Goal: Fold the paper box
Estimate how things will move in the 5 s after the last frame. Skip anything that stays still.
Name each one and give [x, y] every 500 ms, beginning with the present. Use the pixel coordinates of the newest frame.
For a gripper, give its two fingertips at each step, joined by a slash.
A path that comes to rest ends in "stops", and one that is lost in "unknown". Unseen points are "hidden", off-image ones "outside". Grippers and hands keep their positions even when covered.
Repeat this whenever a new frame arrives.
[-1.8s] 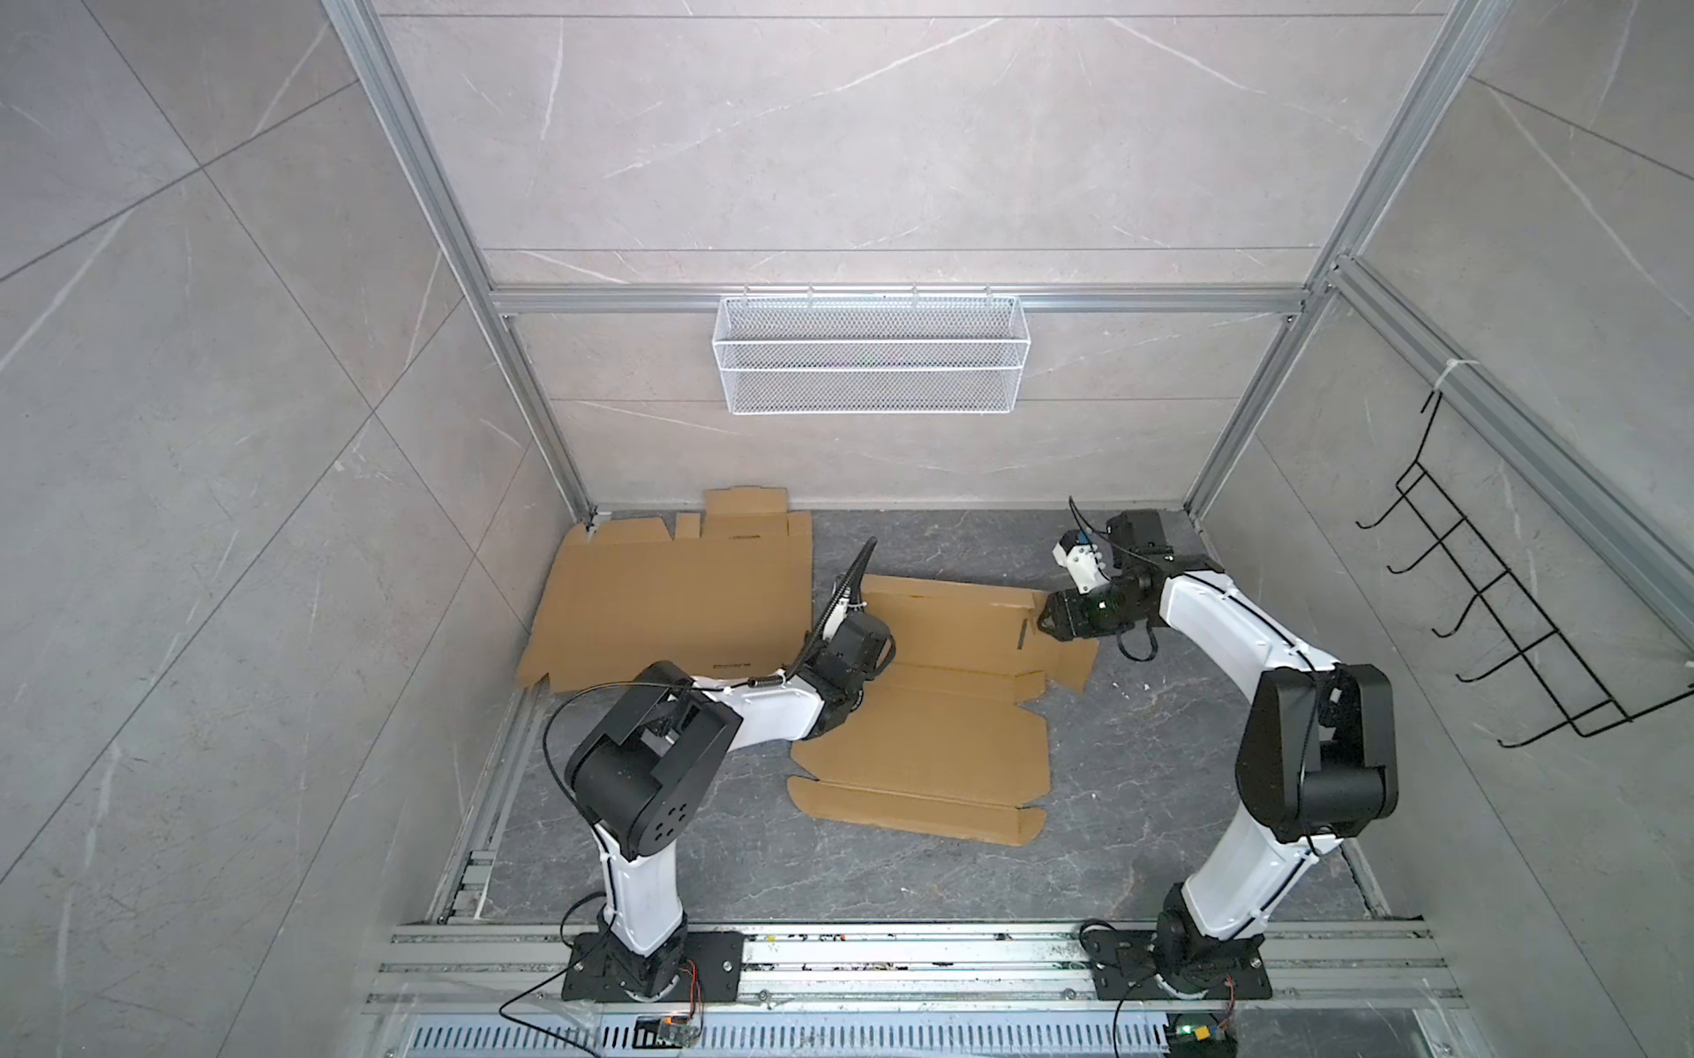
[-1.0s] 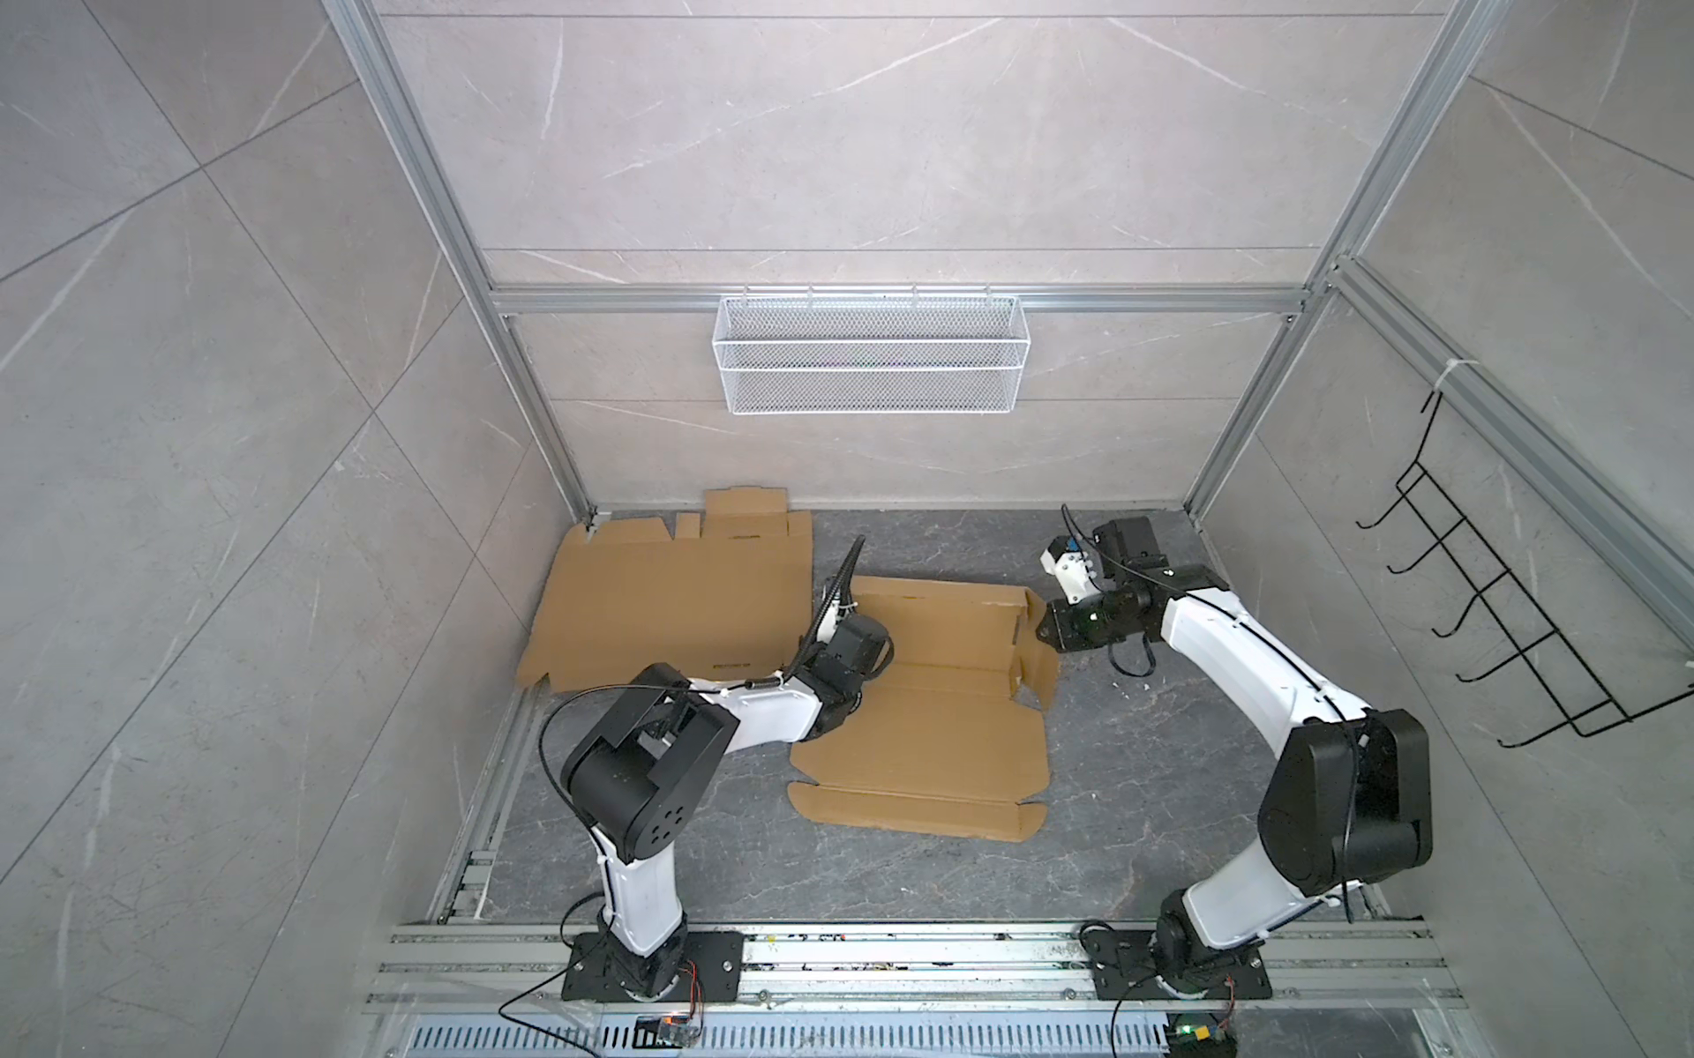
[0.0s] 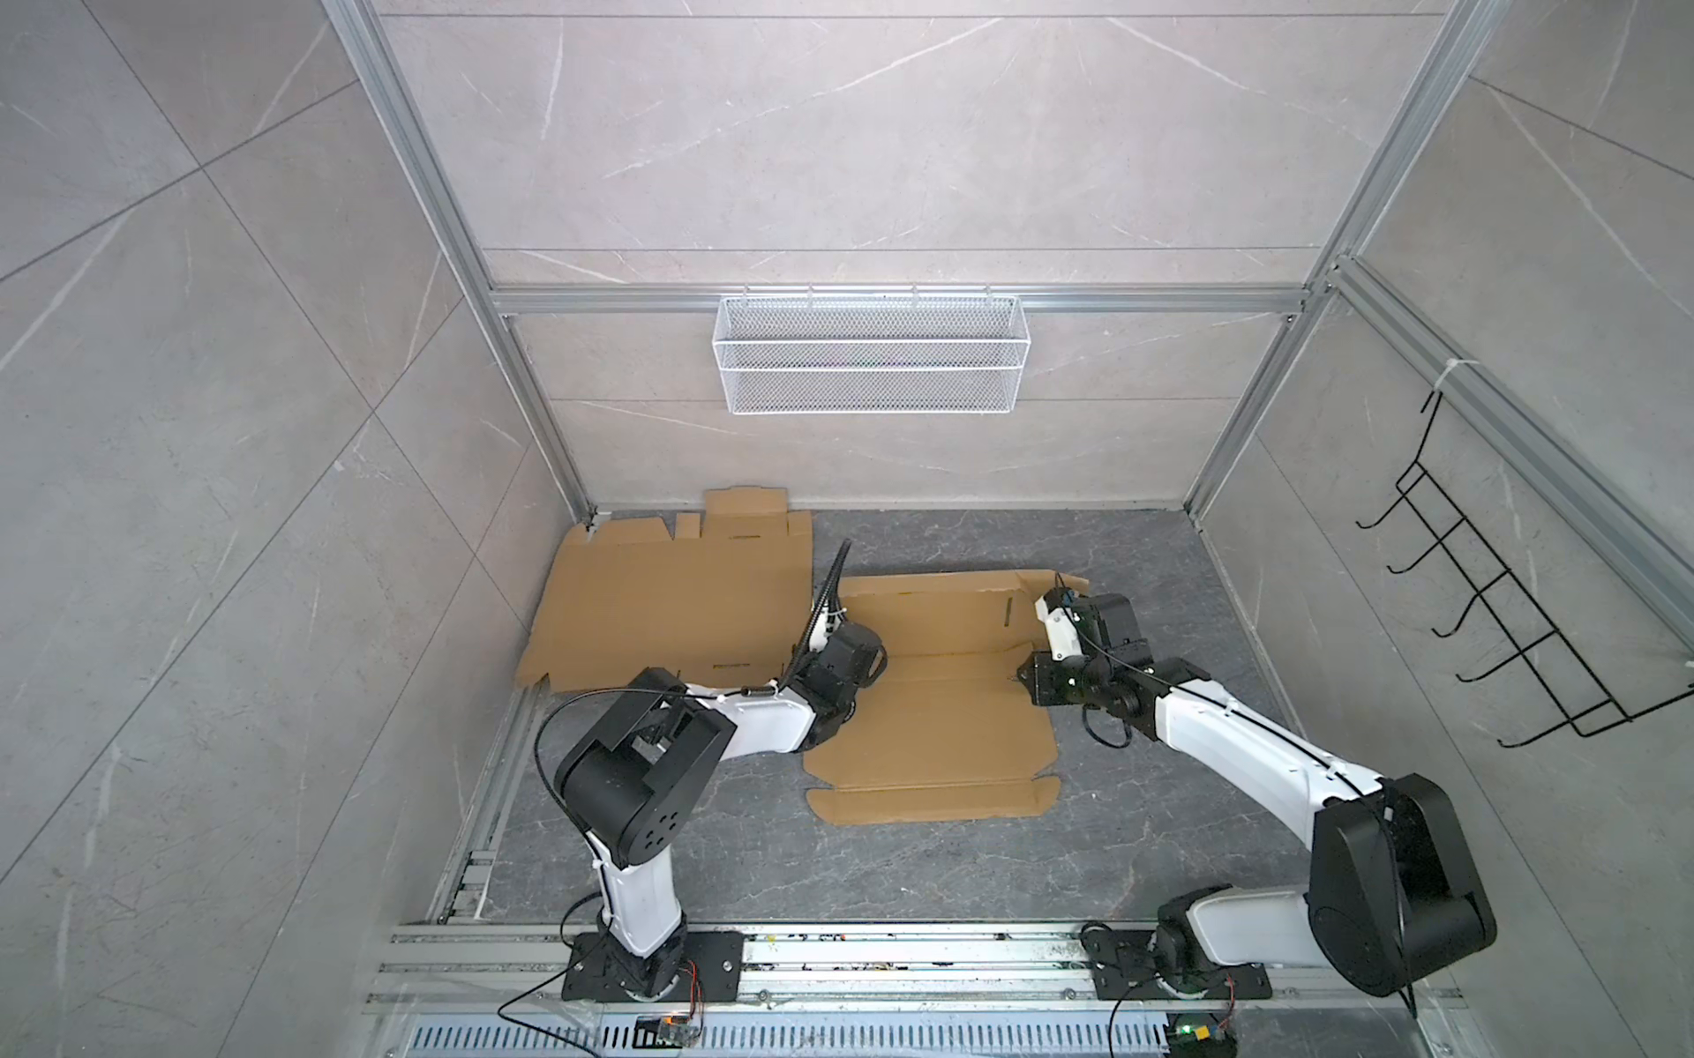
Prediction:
brown cardboard box: [940, 693] [937, 696] [936, 696] [931, 699] [929, 700] [932, 698] [935, 696] [941, 697] [955, 704] [942, 719] [917, 738]
robot's right gripper: [1018, 674]/[1033, 673] [1071, 593]/[1098, 599] [1089, 601]/[1116, 610] [1049, 630]/[1072, 636] [1019, 642]/[1042, 643] [1001, 631]/[1029, 626] [1006, 617]/[1026, 612] [1019, 613]/[1029, 611] [1038, 607]/[1043, 606] [1034, 640]/[1058, 636] [1011, 683]/[1075, 671]

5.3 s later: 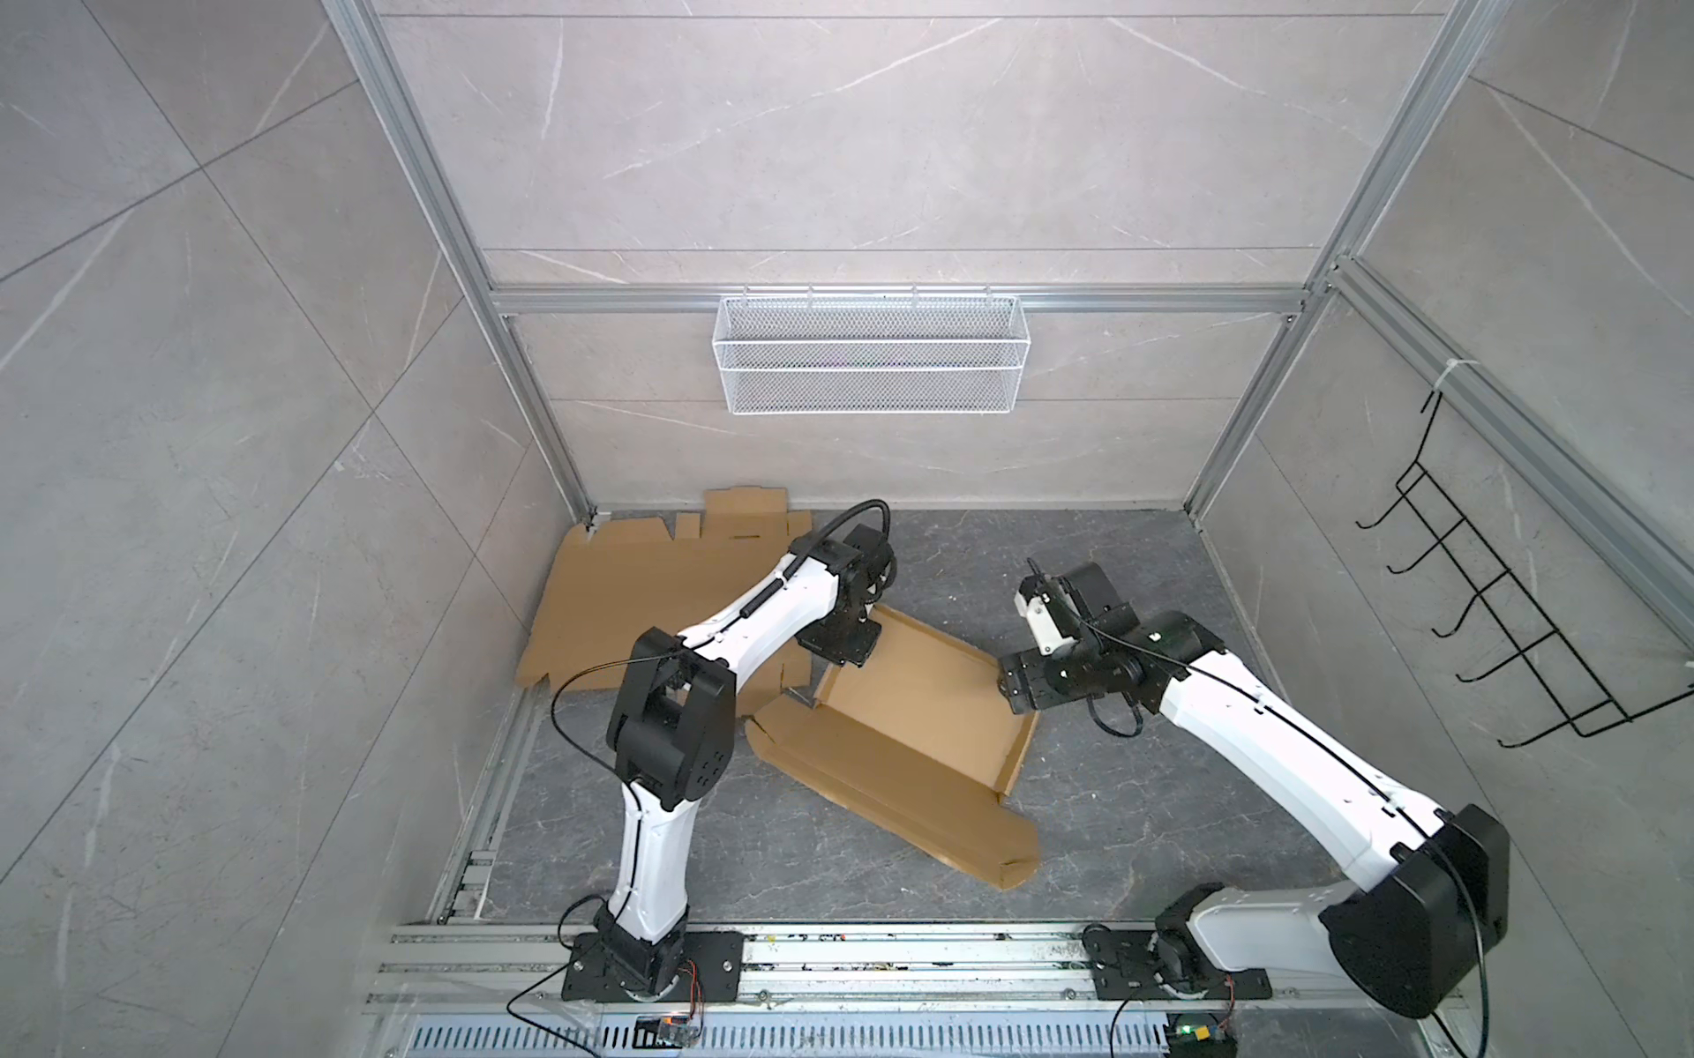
brown cardboard box: [905, 738] [918, 725] [938, 710] [962, 694] [966, 687] [958, 685] [958, 685] [937, 674] [939, 656] stops
robot's left gripper: [844, 657]/[846, 658] [857, 655]/[859, 656] [872, 606]/[901, 623] [834, 523]/[875, 537] [744, 566]/[786, 564] [746, 606]/[782, 599] [748, 618]/[782, 611] [747, 623]/[779, 616] [749, 687]/[783, 673] [797, 735]/[836, 708] [834, 742]/[873, 713]
robot's right gripper: [1001, 686]/[1060, 670] [971, 678]/[1010, 669] [976, 677]/[997, 677] [1021, 695]/[1035, 702] [1026, 732]/[1058, 750] [1004, 610]/[1050, 606] [995, 626]/[1032, 607] [997, 634]/[1015, 625] [1038, 686]/[1049, 684] [1048, 696]/[1059, 695] [1046, 702]/[1057, 702]

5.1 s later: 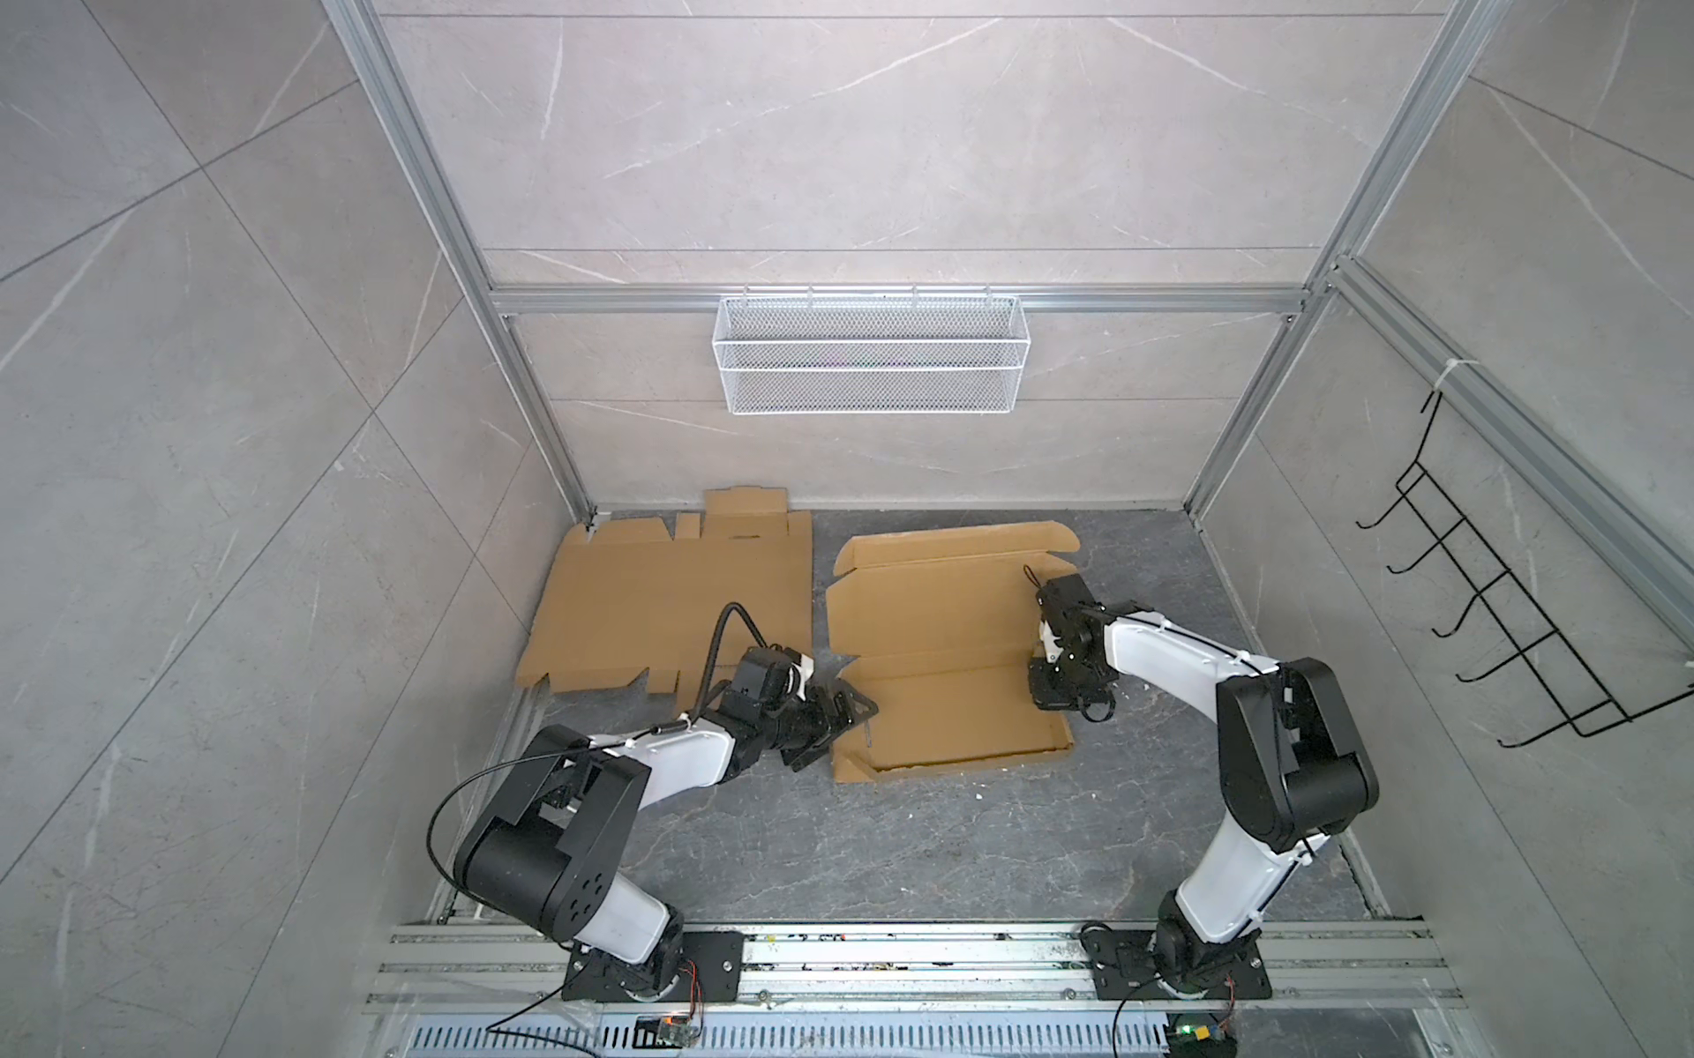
robot's left gripper: [839, 739]/[876, 709] [847, 716]/[881, 692] [851, 726]/[894, 712] [851, 730]/[876, 721] [848, 732]/[865, 728] [842, 731]/[845, 731] [831, 732]/[848, 732] [826, 713]/[853, 709] [832, 692]/[847, 690] [841, 690]/[843, 690] [823, 696]/[850, 694]
robot's right gripper: [1046, 703]/[1056, 703] [1048, 706]/[1056, 706] [1035, 702]/[1041, 701] [1035, 705]/[1042, 705] [1033, 706]/[1038, 706] [1034, 725]/[1040, 725] [1034, 728]/[1039, 728] [1032, 725]/[1037, 726] [1030, 723]/[1035, 723] [1027, 721]/[1036, 722] [996, 703]/[1043, 707]

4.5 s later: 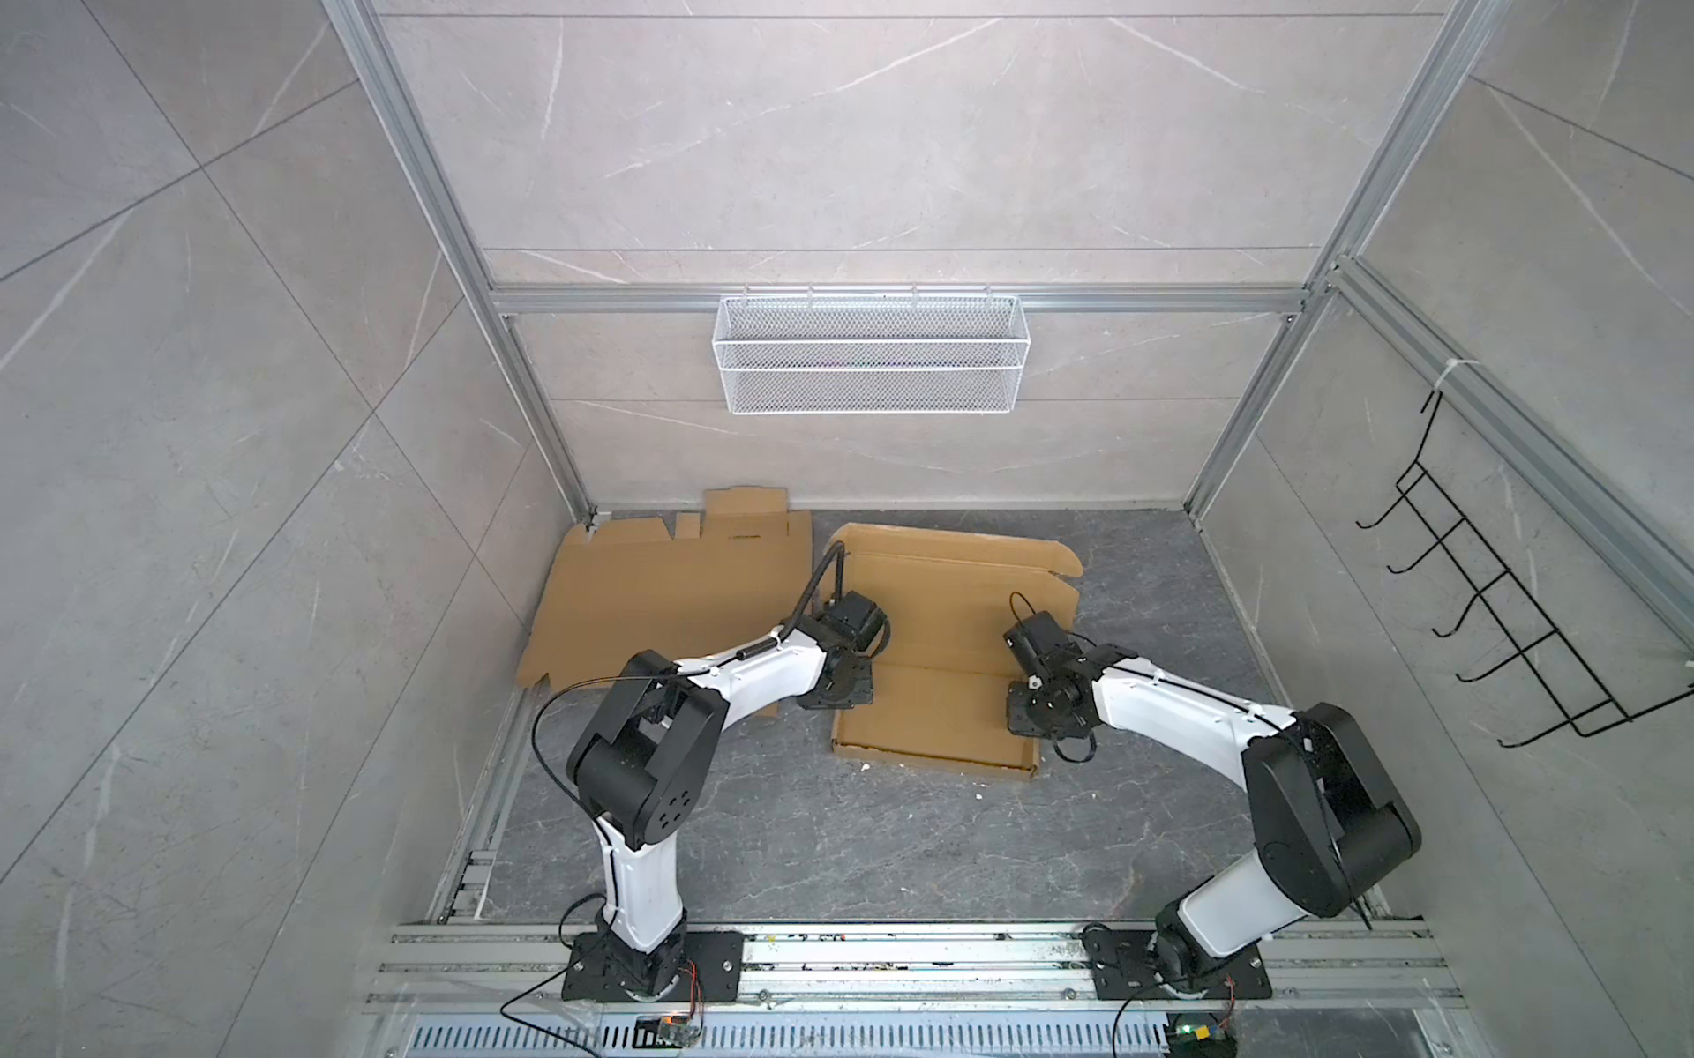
robot's left gripper: [841, 690]/[843, 690] [823, 696]/[850, 694] [795, 655]/[846, 655] [782, 572]/[830, 575] [809, 565]/[844, 575] [825, 569]/[841, 576] [832, 574]/[835, 575] [836, 572]/[836, 572] stops
robot's right gripper: [1027, 721]/[1036, 722] [996, 703]/[1043, 707] [1036, 650]/[1082, 654] [1038, 585]/[1083, 580] [1028, 580]/[1070, 572] [1021, 581]/[1053, 572] [1022, 594]/[1043, 588] [1017, 585]/[1039, 578] [1017, 575]/[1042, 567] [1021, 569]/[1055, 557] [1012, 563]/[1044, 552]

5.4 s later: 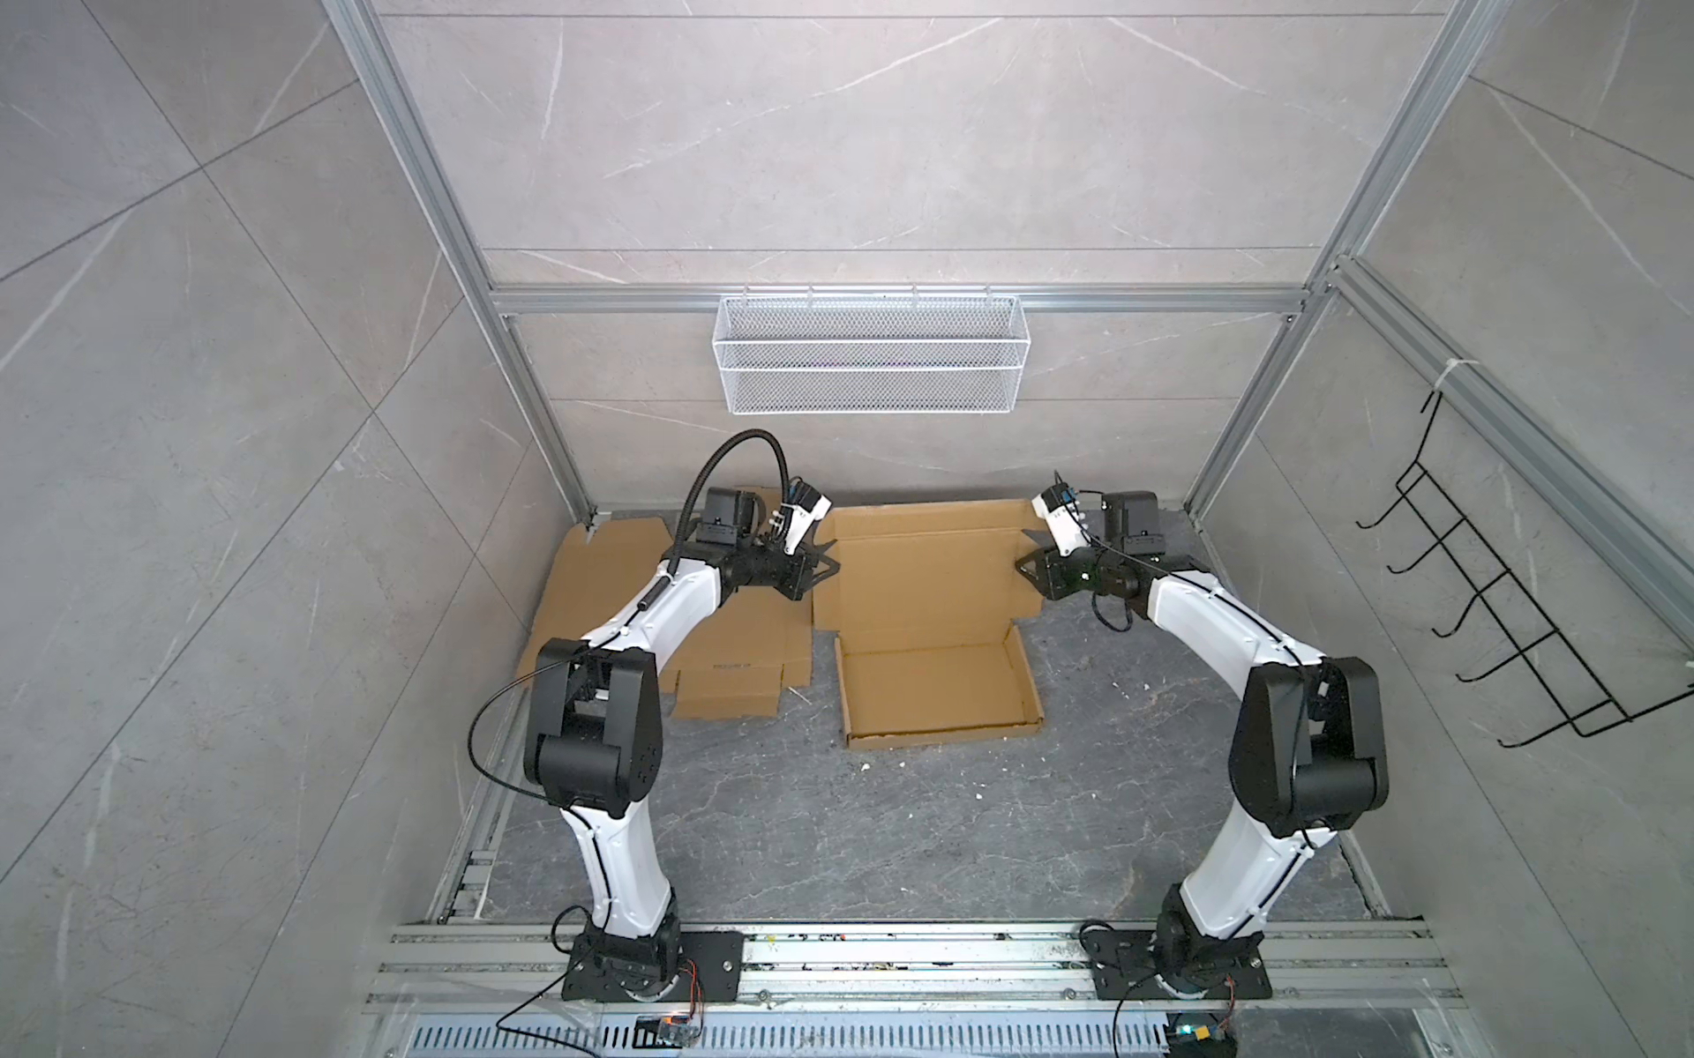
brown cardboard box: [934, 619] [929, 619] [929, 628] [928, 642] [926, 659] [925, 672] [923, 688] [920, 710] stops
robot's left gripper: [841, 564]/[841, 564] [841, 559]/[842, 560] [849, 559]/[850, 559] [853, 576]/[854, 576] [844, 593]/[844, 594] [839, 618]/[839, 618] [840, 632]/[841, 632] [840, 643]/[840, 644] stops
robot's right gripper: [1016, 565]/[1032, 559] [1021, 575]/[1025, 574] [1025, 597]/[1028, 596] [1028, 617]/[1031, 617] [1020, 637]/[1023, 637] [1016, 656]/[1020, 656] [1003, 677]/[1025, 679] [1007, 709]/[1057, 705] [1024, 688]/[1078, 667] [955, 668]/[989, 631] [934, 681]/[941, 669]

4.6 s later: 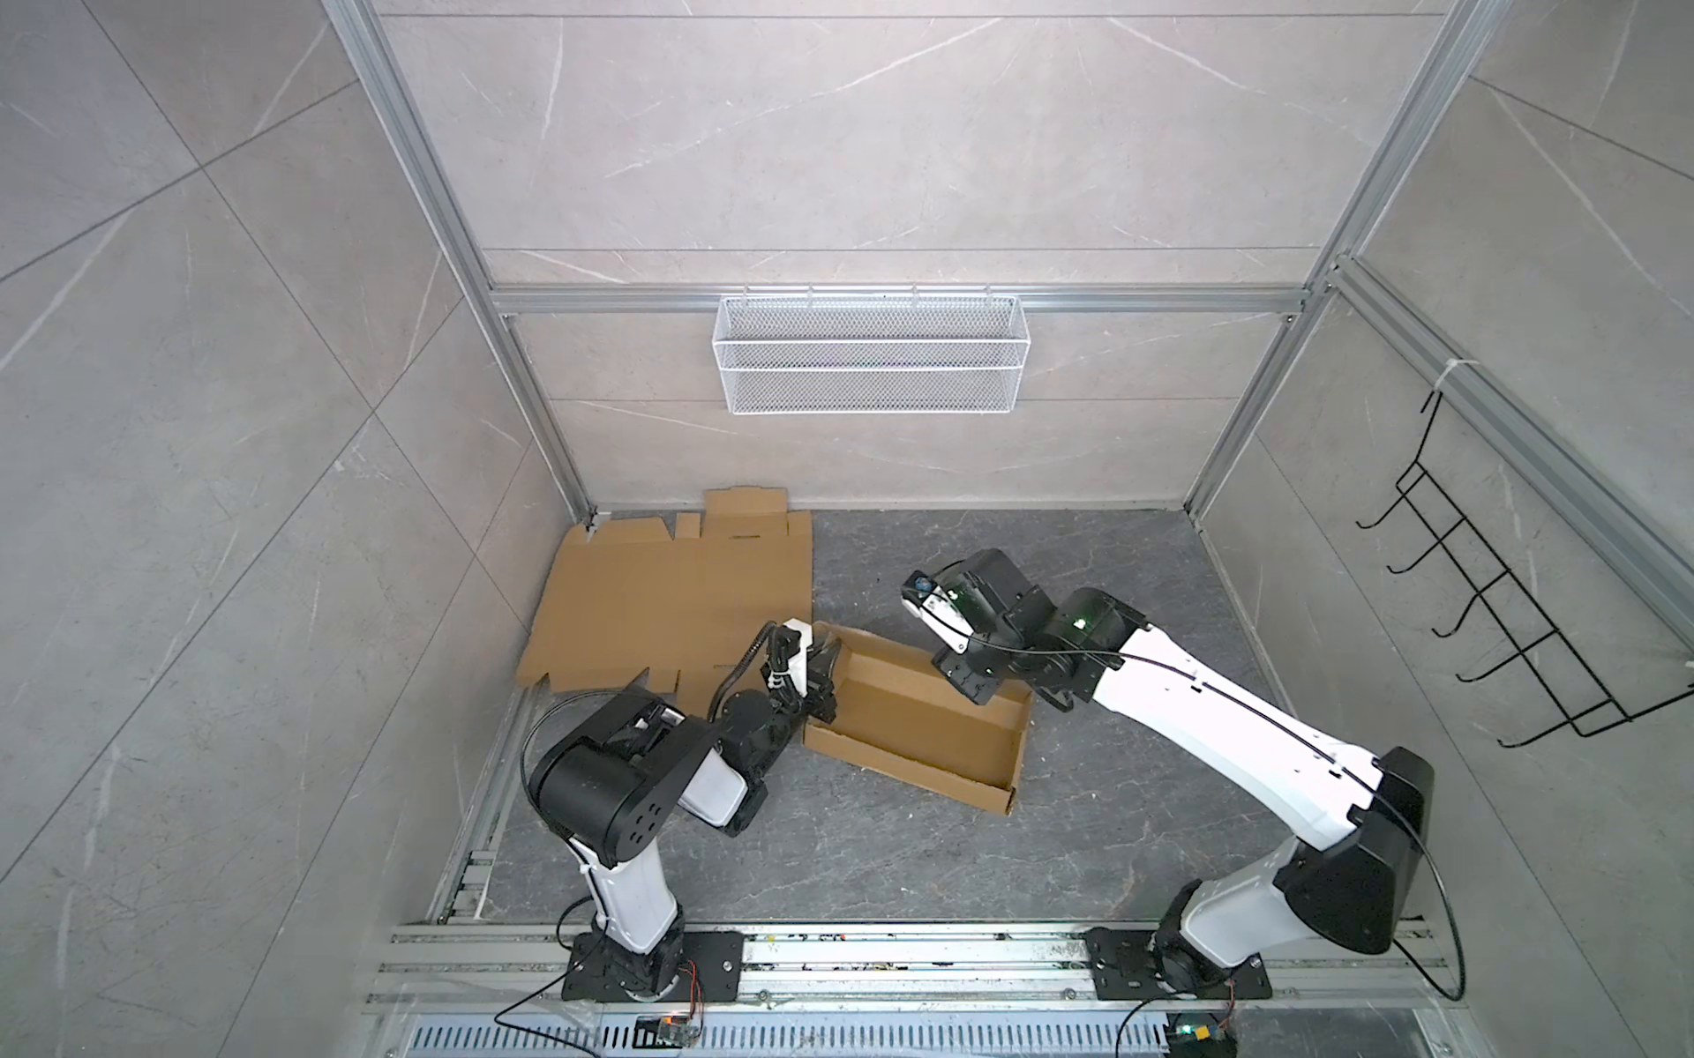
robot's left gripper: [840, 643]/[841, 644] [829, 671]/[838, 675] [784, 673]/[804, 678] [755, 612]/[788, 609] [816, 677]/[843, 671] [835, 694]/[847, 691] [832, 696]/[846, 694] [828, 702]/[843, 700] [821, 720]/[836, 719] stops
robot's right gripper: [944, 667]/[968, 636] [931, 697]/[938, 687] [926, 709]/[930, 701] [935, 735]/[937, 726] [937, 754]/[941, 730] [931, 769]/[952, 720] [1001, 731]/[1052, 738] [996, 754]/[1032, 770] [998, 765]/[1026, 777] [1009, 762]/[1055, 770] [1005, 766]/[1046, 771]

